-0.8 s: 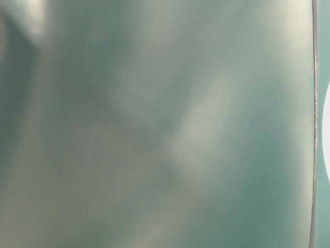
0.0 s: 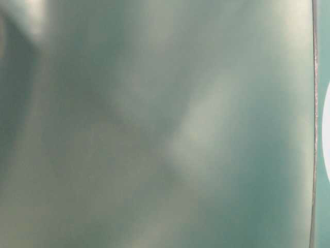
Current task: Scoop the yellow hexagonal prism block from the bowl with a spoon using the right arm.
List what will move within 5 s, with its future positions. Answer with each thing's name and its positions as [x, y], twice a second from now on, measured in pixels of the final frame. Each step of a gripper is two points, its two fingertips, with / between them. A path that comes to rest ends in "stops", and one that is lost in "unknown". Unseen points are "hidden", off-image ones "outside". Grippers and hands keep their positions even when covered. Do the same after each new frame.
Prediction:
red plastic spoon: hidden hidden hidden hidden hidden hidden hidden hidden [310, 22] [309, 36] [311, 54]
black robot gripper: outside outside outside outside outside outside outside outside [288, 2]/[293, 1] [301, 28]/[305, 25] [317, 58]/[319, 52]

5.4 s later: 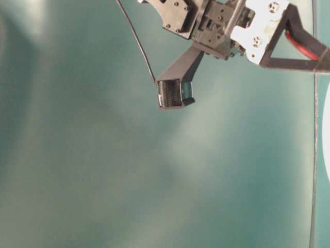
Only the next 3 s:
red plastic spoon: [324, 64] [322, 83] [320, 101] [301, 116] [271, 129] [196, 100] [175, 91]
yellow hexagonal prism block: hidden hidden hidden hidden [277, 174] [199, 135] [176, 124]
black robot gripper: [329, 72]/[329, 66] [328, 90]/[329, 83] [327, 108]/[328, 100] [303, 115]/[306, 108] [264, 114]/[270, 109] [189, 84]/[197, 81] [170, 75]/[178, 73]

